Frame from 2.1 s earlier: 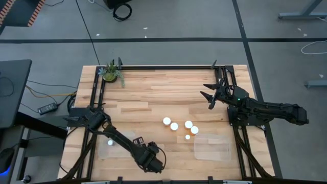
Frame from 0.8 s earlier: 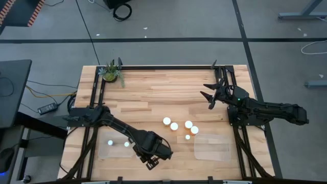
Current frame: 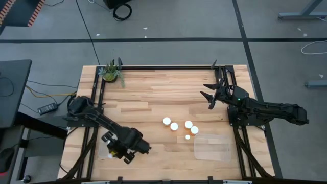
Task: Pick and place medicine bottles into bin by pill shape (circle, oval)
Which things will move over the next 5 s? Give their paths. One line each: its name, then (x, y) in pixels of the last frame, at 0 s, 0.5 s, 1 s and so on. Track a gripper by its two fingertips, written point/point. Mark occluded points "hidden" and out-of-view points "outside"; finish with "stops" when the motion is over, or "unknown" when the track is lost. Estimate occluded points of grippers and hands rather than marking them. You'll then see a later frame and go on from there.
small amber pill bottle: (113, 154) (116, 153) (121, 149) hidden hidden hidden hidden hidden hidden hidden hidden
robot's left gripper: (110, 153)/(113, 156) (107, 155)/(110, 158) (119, 149)/(121, 152) (121, 133)/(122, 137) (130, 124)/(130, 128) (139, 118)/(140, 122) (154, 118)/(154, 122) (156, 116)/(157, 121) (157, 116)/(158, 120) (159, 116)/(160, 120) (162, 115)/(163, 119)
robot's right gripper: (200, 91)/(203, 85) (200, 91)/(203, 85) (200, 91)/(203, 85) (200, 91)/(203, 85) (200, 91)/(203, 85) (201, 92)/(203, 85) (199, 105)/(197, 97) (185, 112)/(184, 104) (171, 119)/(169, 111) (166, 121)/(165, 112) (166, 120)/(164, 113)

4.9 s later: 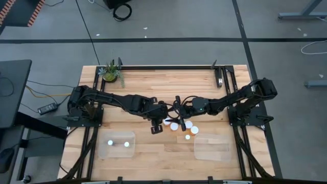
robot's left gripper: (162, 115)/(163, 119) (162, 115)/(163, 119) (162, 115)/(163, 120) (163, 113)/(164, 120) (157, 120)/(157, 126) (162, 116)/(163, 123) (167, 112)/(168, 119) (167, 110)/(168, 118) (169, 109)/(170, 119) (169, 110)/(170, 118) (173, 110)/(174, 118)
robot's right gripper: (166, 121)/(164, 112) (166, 119)/(165, 114) (166, 119)/(165, 114) (166, 120)/(166, 115) (173, 118)/(173, 113) (174, 118)/(173, 114) (174, 118)/(173, 113) stops

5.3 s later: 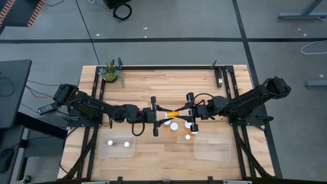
small amber pill bottle: (172, 114) (172, 114) (172, 115) (171, 116) (163, 125) (154, 133) (147, 142) hidden hidden hidden hidden
robot's left gripper: (173, 111)/(174, 118) (173, 111)/(174, 116) (173, 112)/(174, 117) (173, 113)/(173, 118) (166, 118)/(166, 123) (156, 131)/(157, 135) (148, 139)/(149, 143) (130, 146)/(131, 150) (119, 148)/(121, 152) (119, 148)/(120, 152) (117, 152)/(119, 156)

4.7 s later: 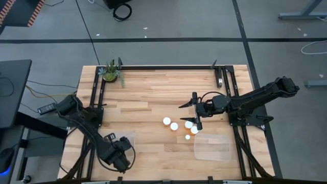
robot's left gripper: (118, 149)/(120, 153) (117, 152)/(119, 156) (117, 152)/(119, 156) (117, 151)/(119, 157) (113, 151)/(115, 157) (111, 150)/(114, 159) (109, 152)/(111, 158) (105, 150)/(106, 155) (109, 148)/(110, 151) (121, 147)/(121, 150) (122, 146)/(122, 149)
robot's right gripper: (180, 119)/(179, 108) (180, 119)/(179, 108) (180, 119)/(179, 108) (180, 119)/(179, 108) (180, 119)/(179, 108) (181, 120)/(179, 110) (181, 120)/(179, 109) (181, 120)/(180, 110) (179, 125)/(178, 116) (185, 137)/(183, 127) (186, 135)/(184, 125)

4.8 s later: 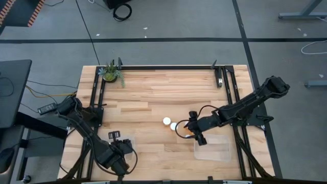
robot's left gripper: (121, 147)/(122, 149) (122, 146)/(122, 148) (123, 145)/(123, 147) (124, 142)/(124, 144) stops
robot's right gripper: (187, 137)/(184, 128) (183, 129)/(183, 119) (178, 128)/(178, 119) (175, 131)/(175, 122) (169, 125)/(170, 116) (164, 129)/(164, 118) (165, 128)/(165, 117) (165, 126)/(165, 119) (164, 129)/(163, 121) (174, 148)/(171, 139) (185, 149)/(182, 140)

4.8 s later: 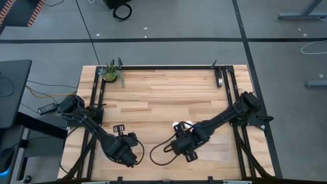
large amber pill bottle: hidden hidden (206, 146) (204, 147) (201, 148) stops
large amber pill bottle: (176, 126) (176, 126) (176, 126) (176, 126) (176, 126) (176, 126) (176, 126) hidden hidden hidden (192, 140)
robot's right gripper: (181, 150)/(178, 141) (192, 143)/(191, 134) (202, 144)/(201, 136) (203, 153)/(201, 144) (199, 154)/(197, 145) (199, 154)/(197, 143) (187, 137)/(186, 126) (175, 134)/(173, 124) (174, 132)/(173, 122) (177, 132)/(176, 124) (181, 137)/(180, 129)

